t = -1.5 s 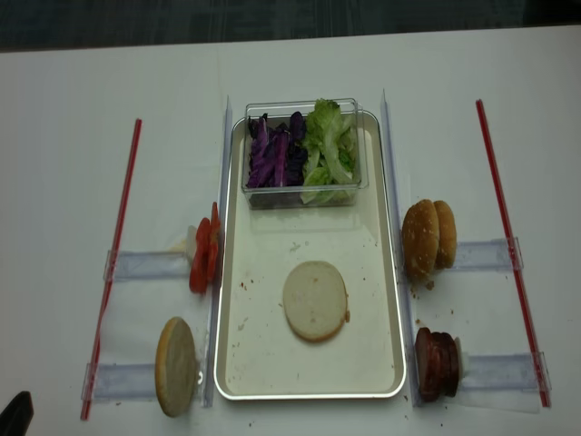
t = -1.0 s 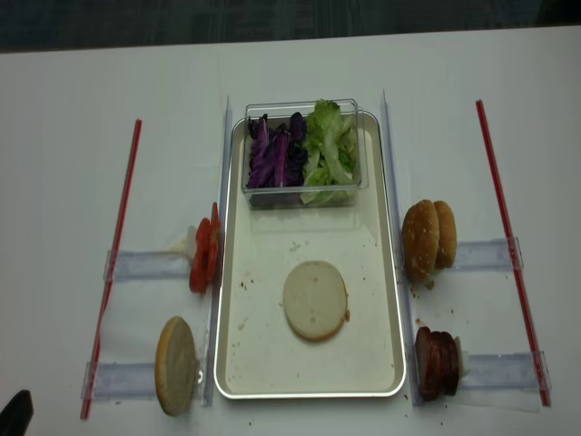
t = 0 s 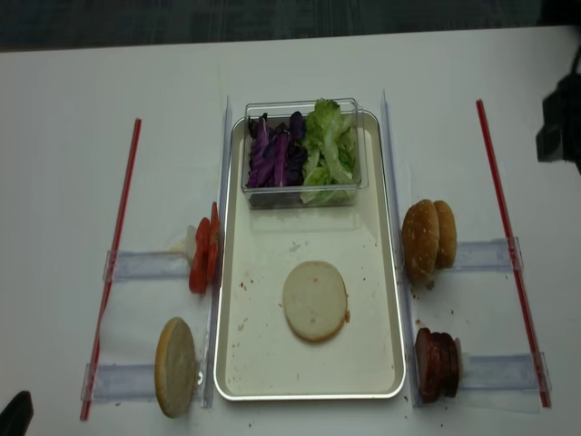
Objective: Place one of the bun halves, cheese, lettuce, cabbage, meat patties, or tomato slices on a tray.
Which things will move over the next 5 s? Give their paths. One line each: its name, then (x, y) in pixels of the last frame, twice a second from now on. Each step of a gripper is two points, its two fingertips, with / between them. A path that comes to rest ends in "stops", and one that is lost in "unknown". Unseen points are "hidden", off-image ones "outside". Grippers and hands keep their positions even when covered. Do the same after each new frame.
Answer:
right gripper: outside outside outside (464, 73)/(529, 73) (390, 78)/(451, 73) (332, 103)/(388, 97) (311, 129)/(361, 126) (308, 147)/(354, 146) (306, 164)/(347, 166) (320, 166)/(342, 166) (329, 169)/(335, 169)

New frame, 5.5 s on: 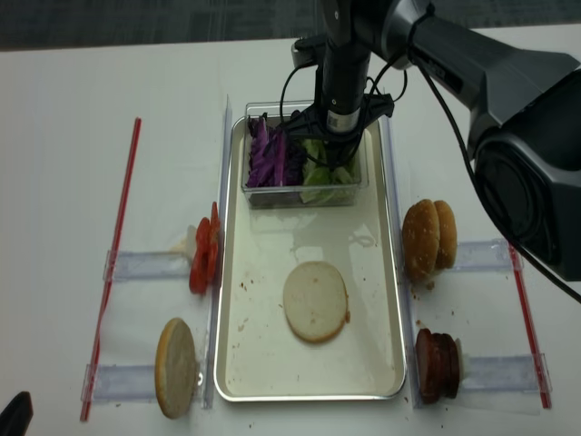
green lettuce leaf: (330, 141) (329, 125) (332, 119) (339, 161) (322, 208) (307, 254) (310, 266) (312, 277) (312, 282) stops
right gripper: (330, 168)/(335, 168) (327, 146)/(332, 146) (329, 141)/(334, 141) (341, 187)/(346, 187) (325, 235)/(330, 234) (310, 281)/(315, 279) (314, 290)/(319, 288) (317, 299)/(324, 297) (309, 307)/(335, 290) (306, 285)/(342, 262) (307, 241)/(345, 221)

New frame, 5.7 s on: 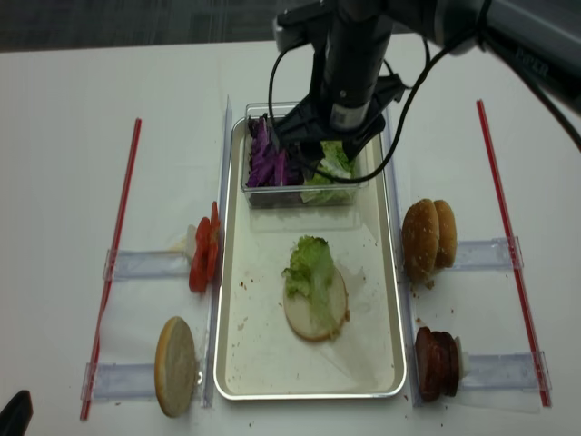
right gripper: (308, 179)/(350, 162) (372, 132)/(416, 123) (419, 105)/(464, 101) (450, 98)/(497, 95) (471, 101)/(522, 99) outside outside outside outside outside outside

